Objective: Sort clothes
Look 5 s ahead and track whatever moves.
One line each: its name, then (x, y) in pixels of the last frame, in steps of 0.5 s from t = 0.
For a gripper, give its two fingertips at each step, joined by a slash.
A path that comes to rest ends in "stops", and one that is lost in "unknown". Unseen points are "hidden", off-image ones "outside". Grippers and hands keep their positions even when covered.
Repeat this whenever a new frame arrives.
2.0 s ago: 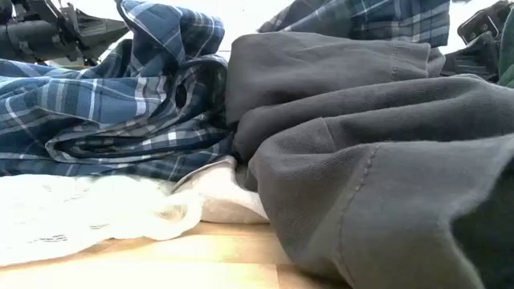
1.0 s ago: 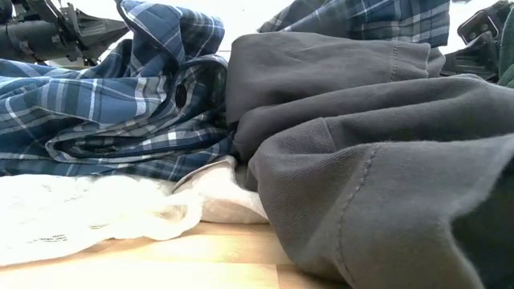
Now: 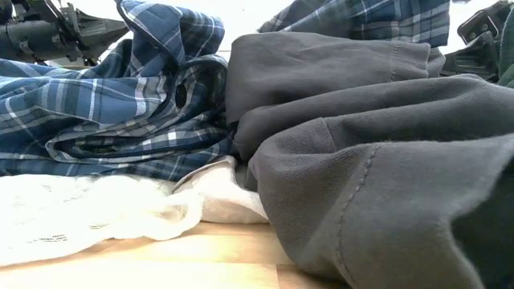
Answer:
blue plaid shirt: (165, 95) (165, 95) (165, 95) (165, 95) (165, 95) (164, 95) (163, 97) (165, 94) (166, 77) (145, 54) (106, 35)
robot's left gripper: (130, 27)/(130, 27) (130, 27)/(130, 27) (130, 27)/(130, 27) outside outside (152, 79)/(136, 60) (127, 143)/(106, 146) (122, 148)/(114, 147) outside outside outside

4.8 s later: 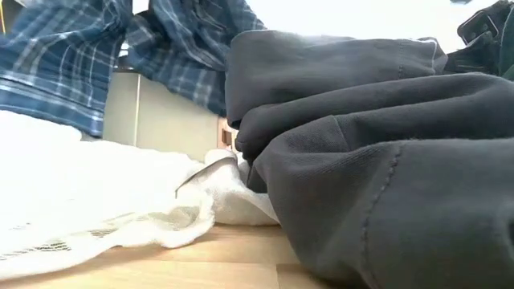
blue plaid shirt: (116, 44) (90, 20) (131, 36) (166, 51) (161, 74) hidden hidden hidden hidden hidden (178, 84)
robot's left gripper: outside outside outside outside (169, 34)/(169, 34) (155, 110)/(156, 110) (181, 78)/(187, 74) (213, 92)/(223, 86) (221, 105)/(233, 100) (220, 111)/(225, 110) (215, 56)/(215, 56)

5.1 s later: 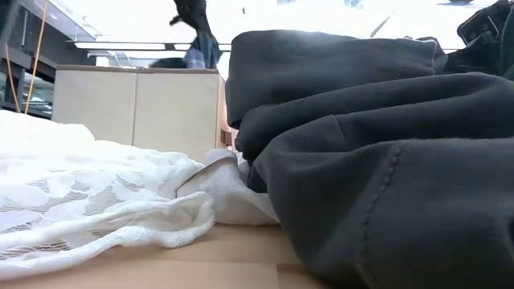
blue plaid shirt: (178, 84) (158, 93) (158, 93) (158, 93) (158, 93) (158, 93) (160, 93) (163, 85) (168, 63) (162, 74) (157, 92)
robot's left gripper: (210, 35)/(210, 35) (159, 73)/(159, 73) (178, 67)/(185, 63) (104, 61)/(126, 63) (100, 87)/(121, 80) (113, 101)/(123, 88) (115, 111)/(123, 102) (141, 60)/(141, 60) outside (159, 51)/(159, 51) (170, 118)/(170, 118)

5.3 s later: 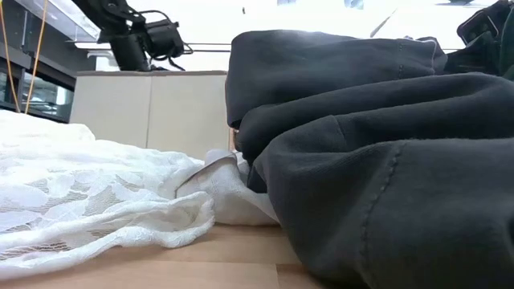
cardboard box: (153, 122) (140, 118) (140, 118) (140, 118) (140, 118) (140, 118) (140, 118) (140, 118) (130, 118) stops
robot's left gripper: (156, 145)/(156, 145) (136, 103)/(136, 103) (147, 78)/(153, 77) (176, 65)/(191, 59) (175, 85)/(193, 80) (170, 103)/(185, 90) (189, 122)/(200, 111) (180, 80)/(180, 80) (146, 124)/(147, 124) (159, 80)/(166, 75) (187, 43)/(194, 23)

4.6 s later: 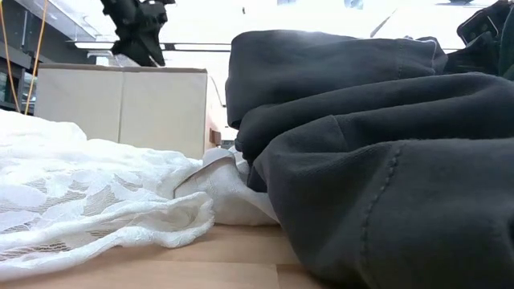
dark gray trousers: (381, 155) (381, 155) (381, 155) (380, 156) (379, 165) (381, 114) (189, 26) (96, 10) (160, 21) (138, 25) (163, 44)
robot's left gripper: (156, 73)/(164, 66) (200, 38)/(205, 16) outside (317, 39)/(323, 7) (312, 138)/(322, 134) outside outside outside outside outside outside

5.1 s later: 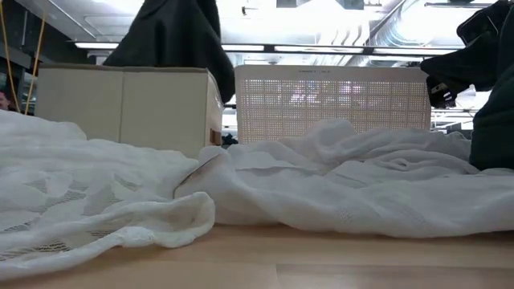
robot's left gripper: outside outside (174, 53)/(174, 53) (144, 144)/(144, 144) (139, 157)/(143, 158) (160, 108)/(170, 106) (212, 36)/(221, 16) outside outside outside (163, 7)/outside
robot's right gripper: (424, 65)/(424, 65) (424, 65)/(424, 65) (424, 65)/(424, 65) (424, 65)/(424, 65) (424, 65)/(424, 65) (424, 65)/(424, 65) (424, 65)/(424, 65) (424, 65)/(424, 65) (424, 65)/(424, 65) (417, 57)/(417, 57) outside

